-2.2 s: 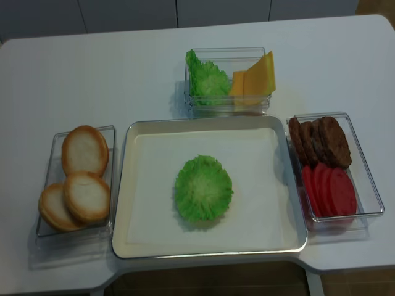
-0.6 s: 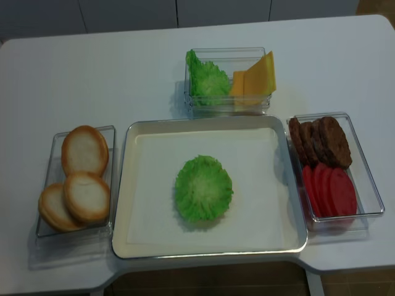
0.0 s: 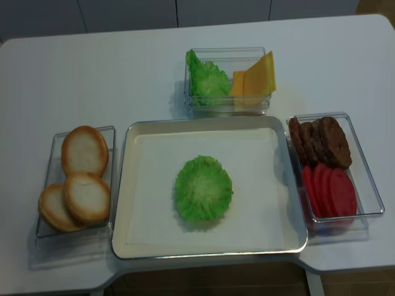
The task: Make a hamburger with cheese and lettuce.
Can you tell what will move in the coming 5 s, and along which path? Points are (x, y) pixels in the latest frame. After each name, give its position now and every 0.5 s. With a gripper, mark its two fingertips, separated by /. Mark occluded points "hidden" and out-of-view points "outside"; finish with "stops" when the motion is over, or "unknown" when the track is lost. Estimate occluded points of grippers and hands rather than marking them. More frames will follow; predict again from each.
red tomato slice: (312, 191) (312, 191) (312, 191) (312, 191) (312, 191) (312, 191) (312, 192) (314, 192) (314, 190) (313, 183) (306, 159)
black robot gripper: outside outside outside (301, 189)/(326, 181) (301, 190)/(324, 182) (302, 192)/(322, 184) (304, 191)/(318, 186) (308, 189)/(314, 187) (310, 185)/(315, 184) (312, 175)/(317, 174) (310, 148)/(315, 147)

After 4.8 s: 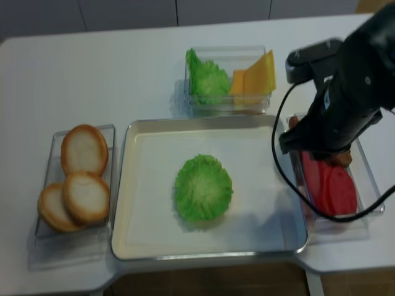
red tomato slice: (312, 170) (300, 148) (255, 162) (242, 164) (228, 167) (225, 170) (224, 173) (223, 177) (216, 180) (210, 184) (207, 189)
black robot gripper: (314, 160)/(318, 158) (305, 135)/(311, 134) (251, 156)/(256, 154) (235, 160)/(240, 157) (220, 163)/(225, 160) (215, 166)/(220, 163) (214, 169)/(219, 165) (211, 172)/(218, 167) (201, 178)/(216, 167) (193, 180)/(215, 164) (198, 170)/(220, 154)

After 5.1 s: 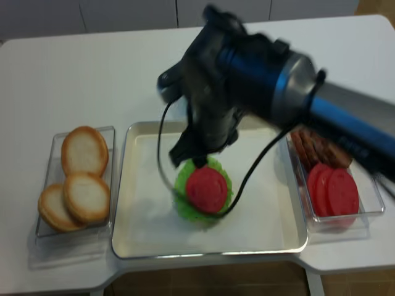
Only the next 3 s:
black robot gripper: (199, 167)/(221, 152) (286, 108)/(312, 102) (330, 112)/(362, 112) outside outside outside outside

